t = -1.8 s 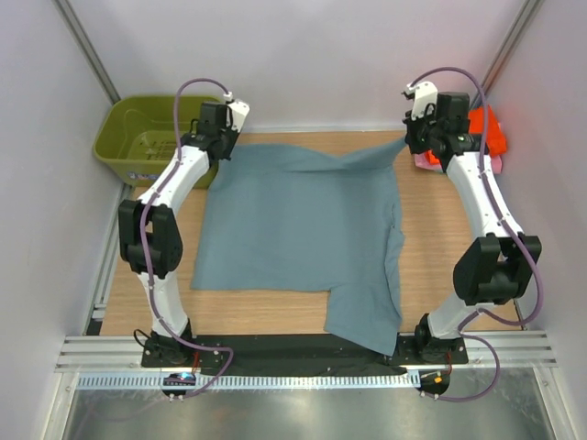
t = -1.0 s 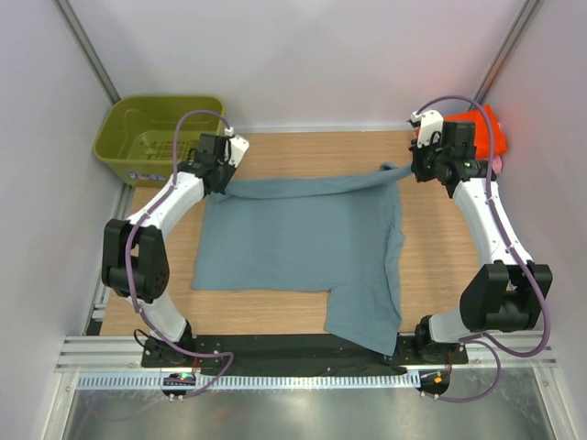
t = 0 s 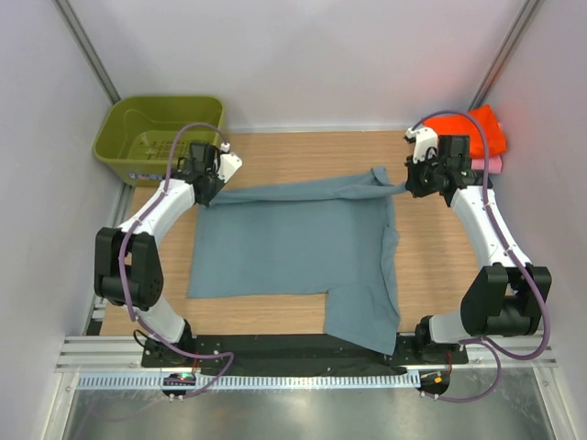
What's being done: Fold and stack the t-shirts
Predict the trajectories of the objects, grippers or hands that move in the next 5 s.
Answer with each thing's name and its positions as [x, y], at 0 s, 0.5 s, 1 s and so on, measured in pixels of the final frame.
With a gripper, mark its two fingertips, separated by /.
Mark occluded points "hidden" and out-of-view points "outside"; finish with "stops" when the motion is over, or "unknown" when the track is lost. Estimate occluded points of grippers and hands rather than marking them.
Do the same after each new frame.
grey-blue t-shirt: [304, 248] [303, 249] [302, 250] [300, 251] [318, 229] [343, 210] [363, 205] [358, 199] [353, 193] [339, 145] [348, 127]
robot's left gripper: [202, 196]/[202, 196] [201, 206]/[201, 206] [196, 213]/[197, 213] [191, 225]/[191, 225] [195, 203]/[195, 203] [232, 126]/[232, 126] [218, 115]/[218, 115] [162, 78]/[163, 78] [216, 91]/[217, 91] [211, 76]/[211, 76] [173, 84]/[174, 84]
robot's right gripper: [408, 186]/[408, 186] [403, 188]/[403, 188] [399, 197]/[399, 197] [392, 211]/[392, 211] [410, 190]/[410, 190] [501, 86]/[501, 86] [555, 74]/[555, 74] outside [539, 43]/[539, 43] [502, 40]/[502, 40] [562, 44]/[562, 44]

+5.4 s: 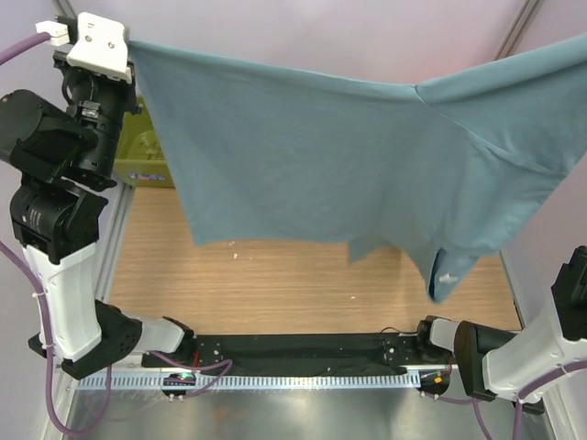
grey-blue t-shirt: [367, 158] [371, 197] [322, 231] [319, 233] [318, 238] [318, 244] [318, 250] [317, 253] stops
robot's left gripper: [121, 41]/[122, 41] [189, 76]/[189, 76] [219, 152]/[219, 152] [224, 158]/[224, 158] [223, 158]/[224, 158] [217, 174]/[217, 174] [213, 190]/[213, 190] [202, 186]/[202, 186] [199, 195]/[199, 195] [200, 217]/[201, 217] [201, 231]/[201, 231]
robot's right gripper: outside [576, 5]/[576, 5] [432, 116]/[432, 116] [412, 126]/[412, 126] [411, 149]/[411, 149] [416, 169]/[416, 169] [418, 183]/[418, 183] [422, 188]/[422, 188] [419, 202]/[419, 202] [411, 224]/[411, 224] [407, 233]/[407, 233]

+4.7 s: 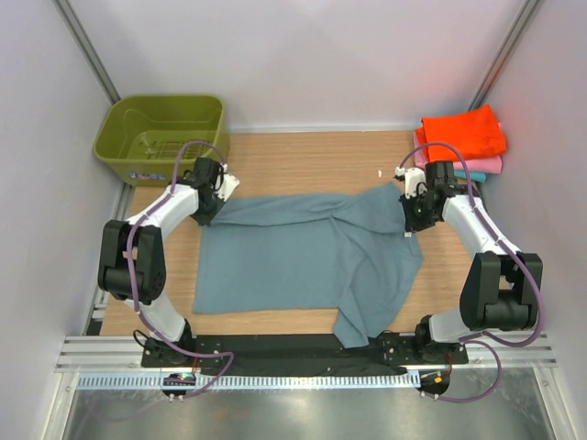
robot's left gripper: [201, 222]/[201, 222] [201, 231]/[201, 231] [205, 234]/[211, 237] [208, 191]/[226, 200] [225, 211]/[240, 216] [227, 213]/[241, 217] [227, 215]/[242, 219] [228, 214]/[242, 218] [230, 214]/[244, 218] [227, 212]/[241, 216] [222, 211]/[236, 215]
robot's right gripper: [408, 229]/[408, 229] [407, 234]/[407, 234] [406, 238]/[406, 238] [396, 222]/[410, 217] [366, 207]/[378, 202] [359, 210]/[369, 205] [359, 210]/[366, 207] [365, 210]/[365, 210] [359, 243]/[359, 243] [360, 208]/[369, 204] [387, 185]/[397, 185]

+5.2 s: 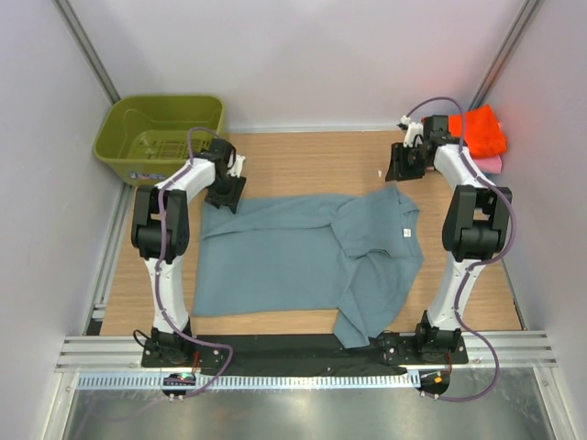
grey-blue t-shirt: [316, 258] [315, 258] [315, 258] [315, 258] [315, 258] [315, 258] [316, 249] [320, 235] [322, 228] stops
robot's left gripper: [220, 208]/[234, 211] [219, 206]/[233, 209] [219, 206]/[233, 209] [219, 204]/[233, 208] [219, 190]/[233, 194] [221, 214]/[234, 218] [225, 208]/[237, 212] [232, 189]/[244, 194] [235, 169]/[249, 175] [234, 192]/[246, 197] [231, 228]/[243, 233]
robot's right gripper: [387, 180]/[397, 180] [388, 190]/[397, 190] [402, 204]/[402, 204] [405, 204]/[413, 205] [404, 209]/[413, 210] [398, 223]/[408, 223] [404, 210]/[414, 209] [411, 192]/[420, 191] [414, 180]/[424, 178] [396, 183]/[405, 178] [353, 214]/[360, 207]

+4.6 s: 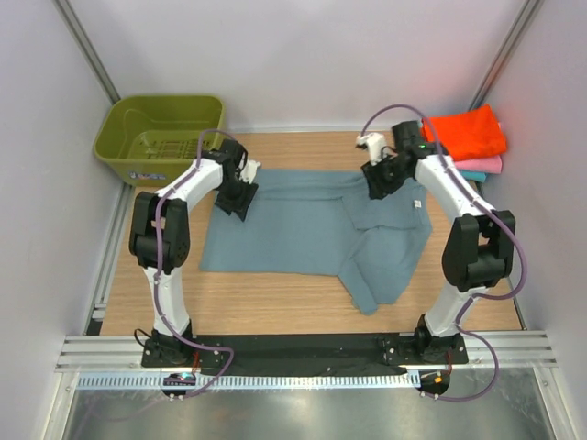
robot's left gripper: [232, 215]/[244, 219] [232, 226]/[244, 231] stops
robot's right gripper: [371, 197]/[379, 191] [356, 218]/[362, 212] [355, 228]/[362, 222] [356, 229]/[361, 223] [354, 225]/[354, 225] [352, 230]/[358, 224] [352, 230]/[357, 225] [355, 227]/[355, 227] [347, 226]/[347, 226] [349, 222]/[354, 217] [398, 230]/[404, 231]

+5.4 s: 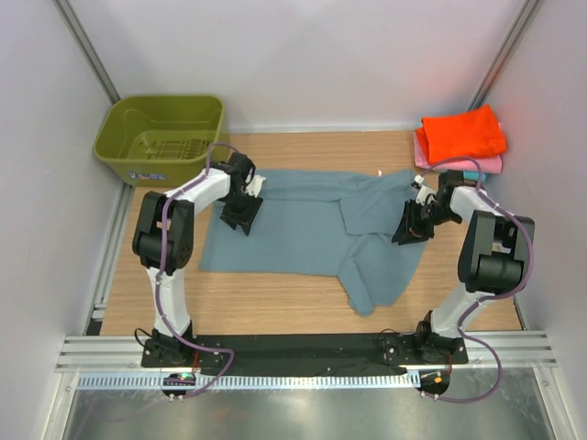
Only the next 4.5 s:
robot's left gripper: [237, 229]/[248, 233] [237, 229]/[249, 234] [237, 229]/[249, 234] [237, 230]/[249, 234] [238, 230]/[249, 234] [238, 230]/[249, 234] [240, 227]/[252, 232] [241, 209]/[252, 215] [240, 220]/[251, 226] [242, 221]/[253, 227]
robot's right gripper: [393, 240]/[399, 242] [404, 232]/[410, 234] [405, 235]/[411, 237] [406, 232]/[410, 233] [408, 231]/[408, 231] [408, 234]/[408, 234] [409, 224]/[419, 227] [414, 206]/[424, 208] [412, 205]/[421, 207] [420, 196]/[430, 198]

